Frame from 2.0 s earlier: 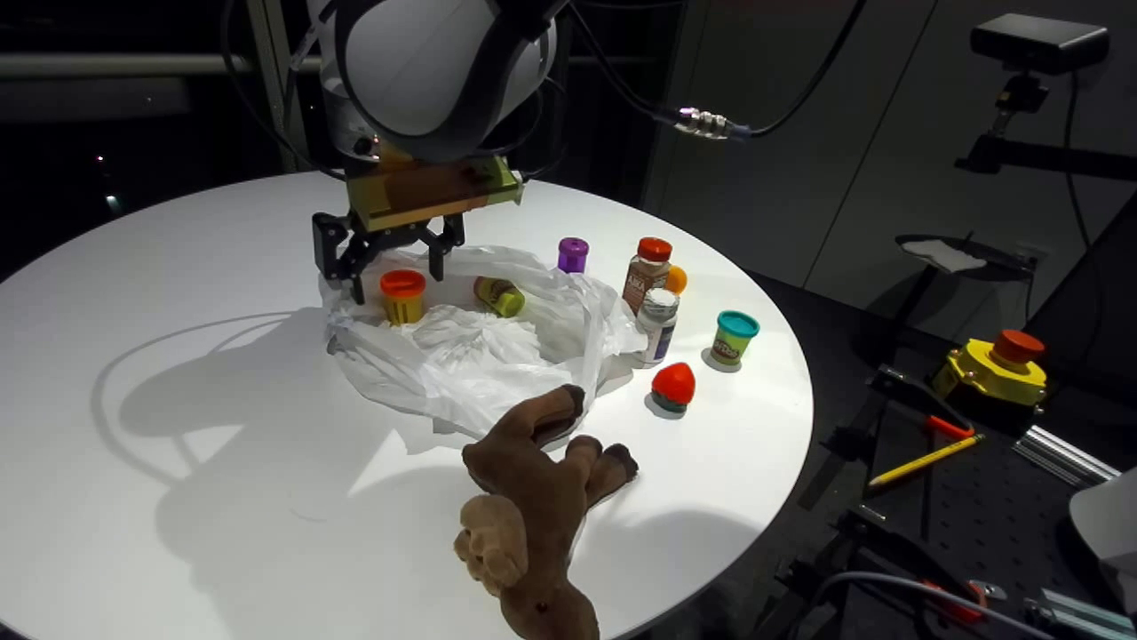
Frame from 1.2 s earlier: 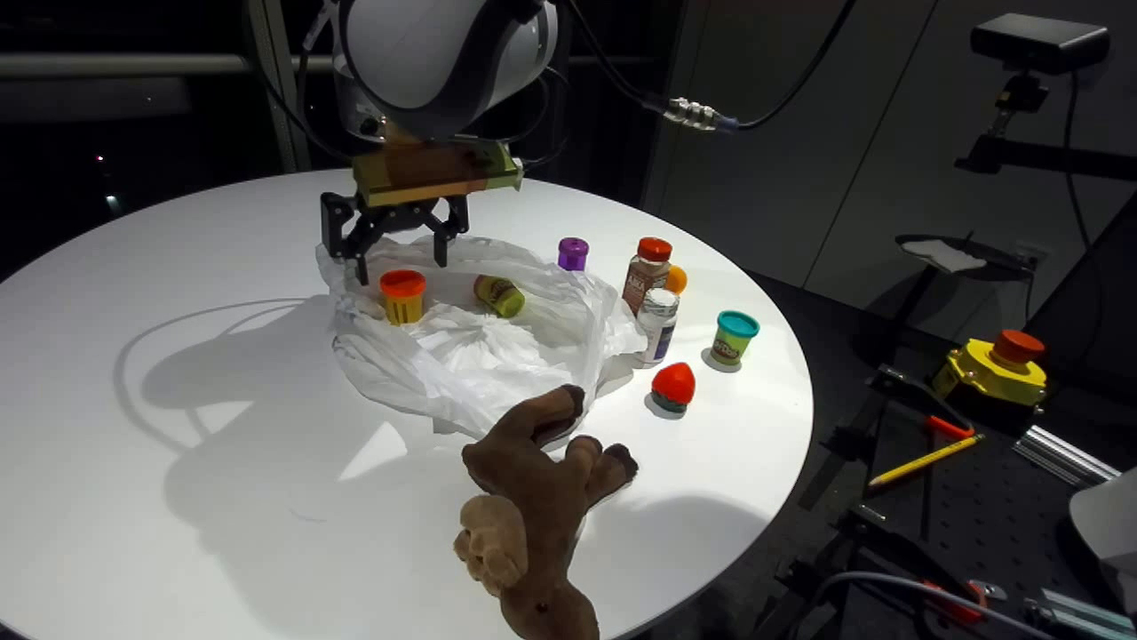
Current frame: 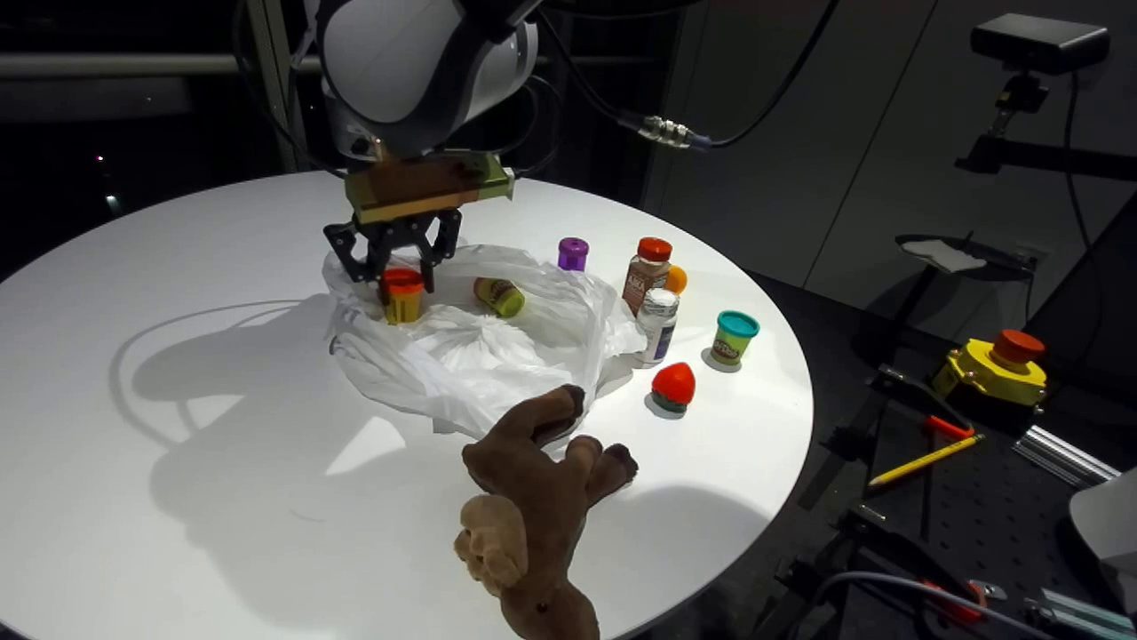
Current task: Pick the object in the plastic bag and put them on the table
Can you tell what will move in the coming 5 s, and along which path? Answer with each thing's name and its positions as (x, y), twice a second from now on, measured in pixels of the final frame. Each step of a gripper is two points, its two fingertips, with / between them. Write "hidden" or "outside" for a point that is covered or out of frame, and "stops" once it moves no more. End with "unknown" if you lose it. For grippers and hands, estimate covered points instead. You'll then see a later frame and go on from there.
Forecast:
yellow play-doh tub with orange lid: (401, 297) (371, 249) (423, 176) (530, 231) (683, 343) (672, 369) (662, 395) (645, 412) stops
gripper: (424, 288)/(389, 299) (395, 243)/(352, 250) (450, 173)/(405, 174) (553, 229)/(513, 236) (714, 337)/(685, 355) (706, 341)/(684, 366) (683, 380)/(664, 408) (656, 378)/(631, 417) (618, 329)/(573, 387) (516, 246)/(445, 288) (504, 289)/(438, 321)

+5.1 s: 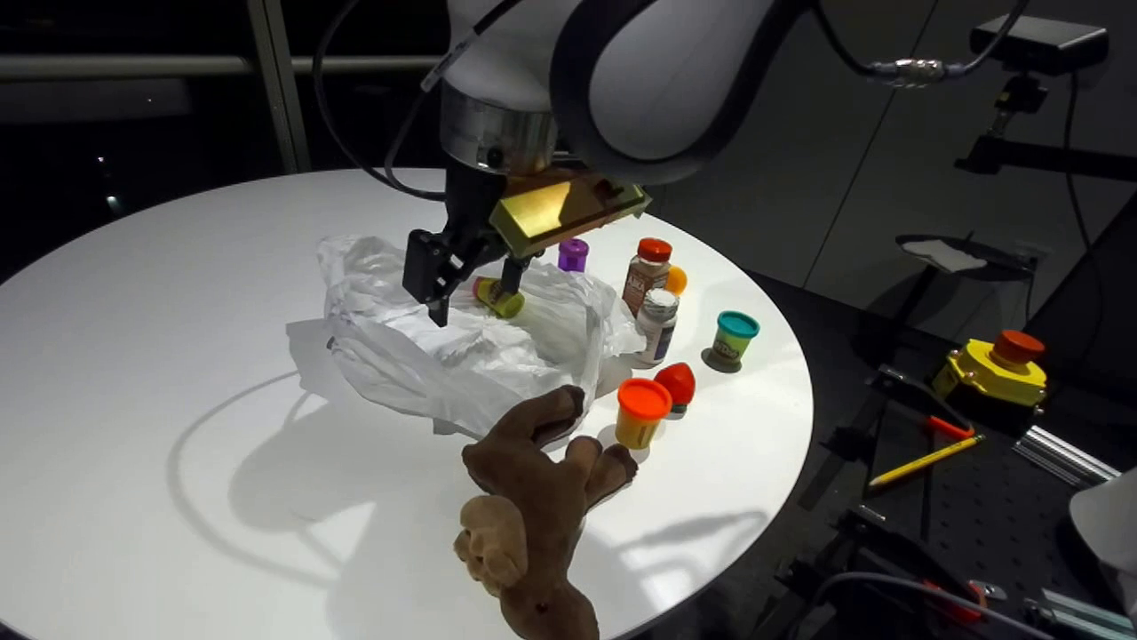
small yellow play-doh tub with pink lid: (499, 295) (499, 295) (499, 295) (499, 295) (499, 295) (499, 295) (498, 294) (492, 294) (484, 289) (479, 275) (483, 237)
white plastic bag: (478, 340) (478, 340) (478, 340) (478, 340) (476, 340) (476, 339) (475, 337) (471, 337) (463, 340) (453, 345) (446, 348)
gripper: (504, 289)/(440, 319) (530, 276)/(468, 302) (529, 303)/(464, 325) (529, 306)/(465, 327) (531, 294)/(470, 317) (522, 285)/(461, 308) (517, 281)/(457, 304) (501, 289)/(474, 300) (490, 295)/(466, 305) (486, 320)/(454, 330) (495, 222)/(462, 229)

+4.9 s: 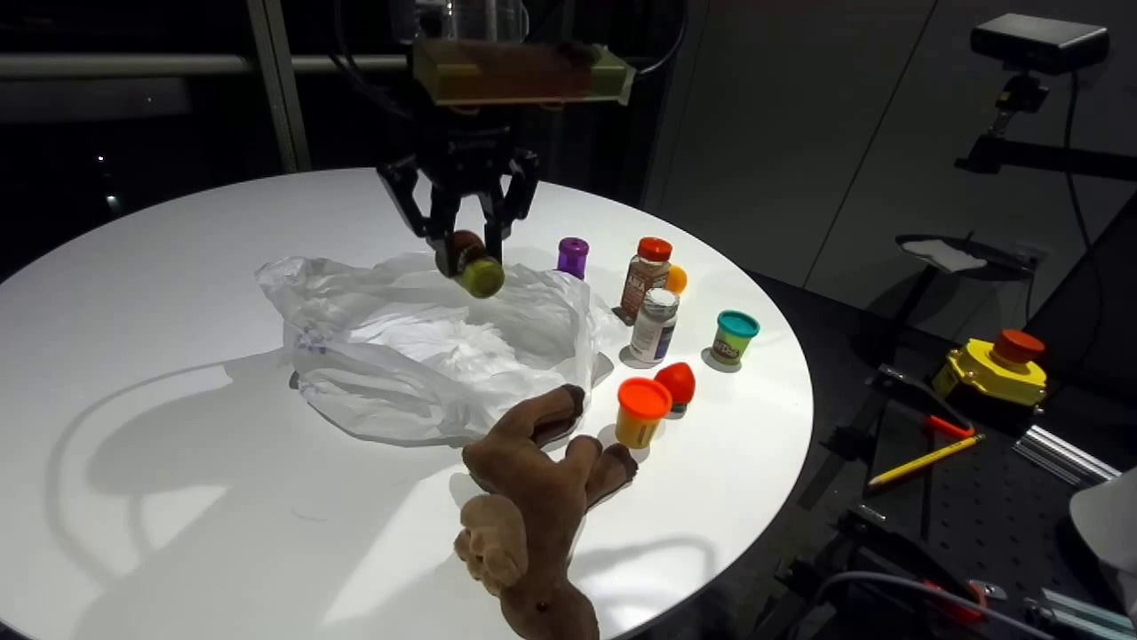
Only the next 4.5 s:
small yellow play-doh tub with pink lid: (474, 265) (505, 158) (518, 148) (514, 179) (536, 200) (572, 204) (593, 233) (592, 243) stops
gripper: (490, 260)/(456, 268) (516, 144)/(488, 147) (535, 141)/(511, 144) (517, 176)/(493, 179) (546, 208)/(524, 210) (580, 201)/(560, 202) (604, 234)/(584, 237) (613, 221)/(574, 225) (615, 166)/(555, 163) (616, 145)/(549, 141)

